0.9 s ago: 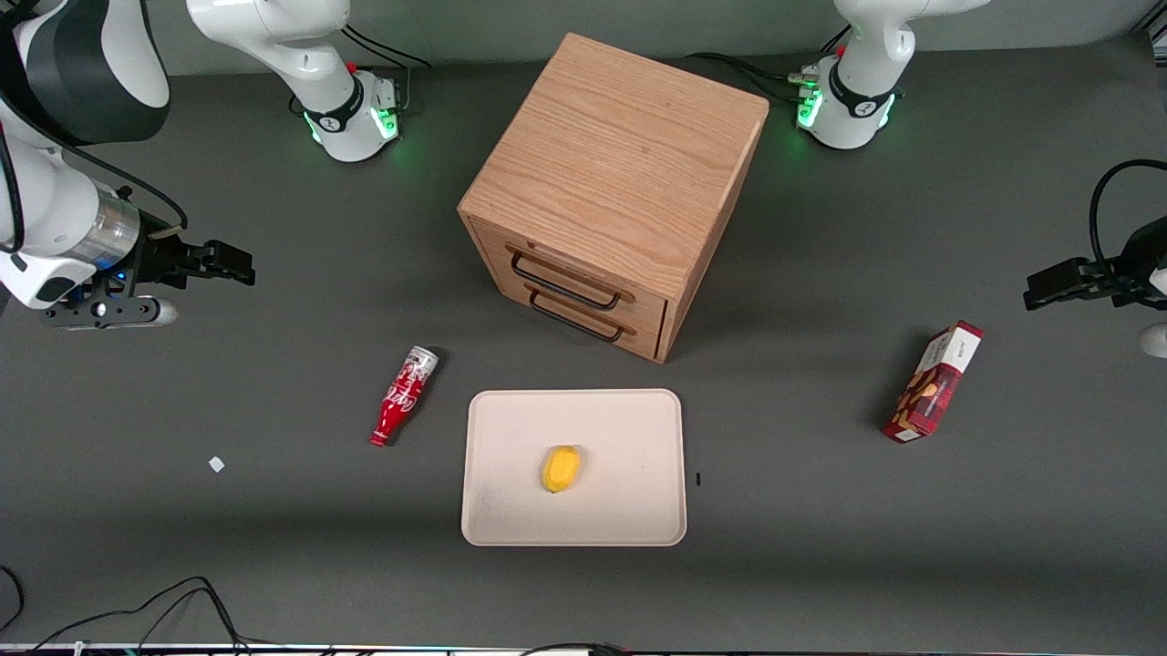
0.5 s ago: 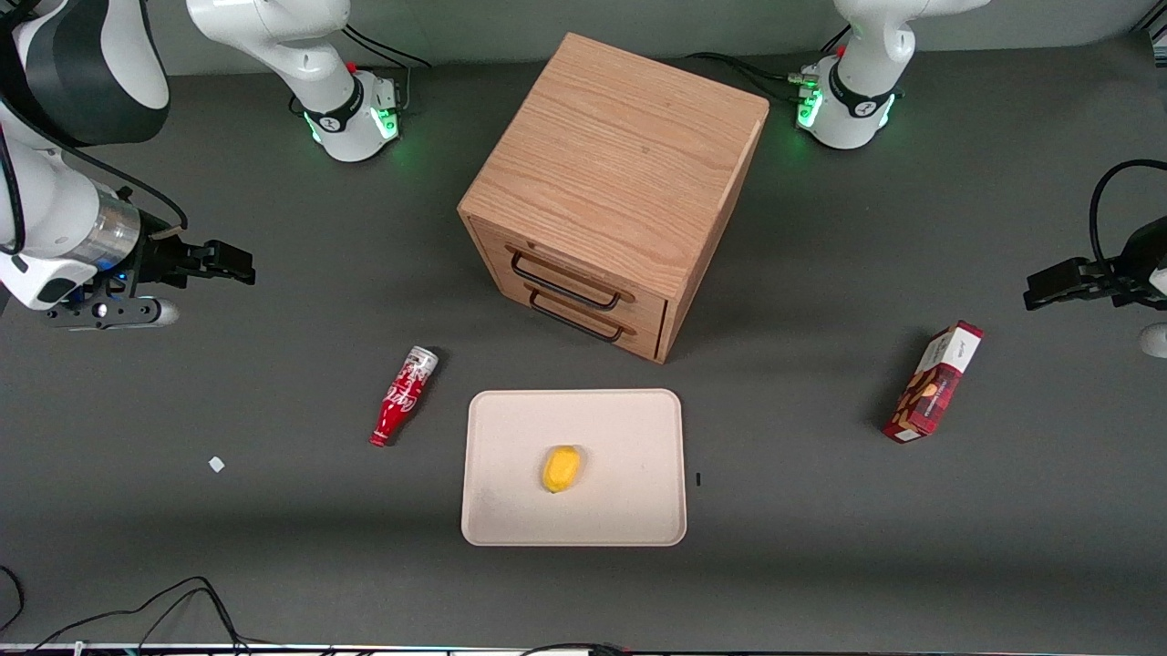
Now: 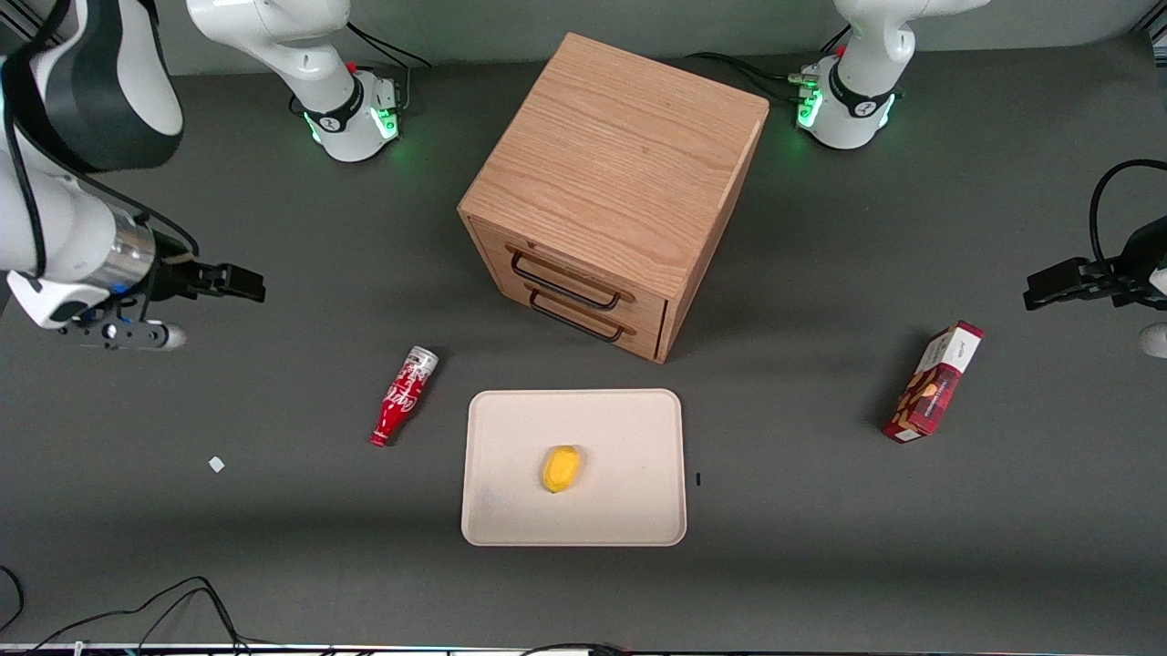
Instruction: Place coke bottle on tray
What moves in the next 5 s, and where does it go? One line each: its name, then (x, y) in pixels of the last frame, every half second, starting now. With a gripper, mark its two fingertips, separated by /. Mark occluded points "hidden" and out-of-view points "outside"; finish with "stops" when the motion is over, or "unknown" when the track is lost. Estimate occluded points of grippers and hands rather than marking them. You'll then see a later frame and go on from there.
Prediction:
red coke bottle: (405, 394) (405, 394) (405, 394) (405, 394) (405, 394) (405, 394) (389, 389) (366, 378) (343, 367) (319, 355) (419, 436)
gripper: (201, 293)/(263, 297) (307, 345)/(355, 368) (353, 367)/(393, 391) (374, 373)/(411, 398) (384, 375)/(421, 399) (390, 379)/(422, 399) (388, 381)/(410, 394) (328, 318)/(357, 332) (235, 266)/(270, 277) (304, 342)/(339, 351) (411, 429)/(442, 435)

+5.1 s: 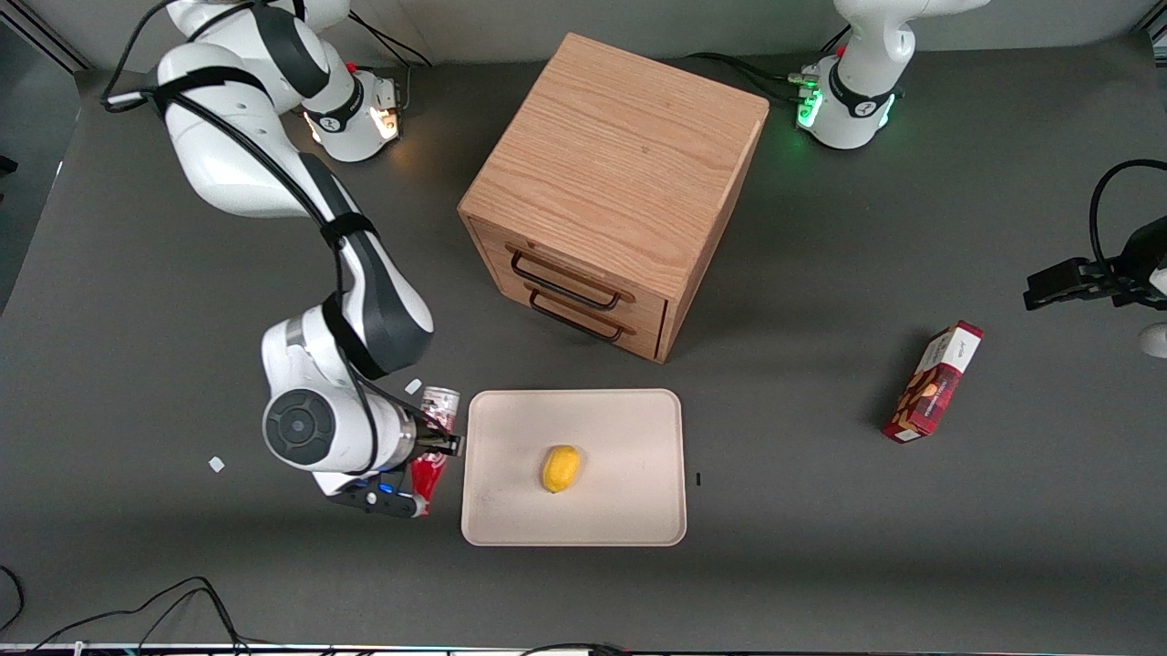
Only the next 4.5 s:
red coke bottle: (432, 446) (465, 468) (469, 471) (474, 474) (481, 476) stops
gripper: (420, 435)/(450, 441) (454, 459)/(483, 458) (458, 468)/(487, 467) (463, 469)/(491, 469) (461, 470)/(497, 469) (453, 470)/(501, 469) (453, 472)/(501, 472) (419, 455)/(470, 458) (324, 383)/(380, 387) (235, 290)/(297, 291)

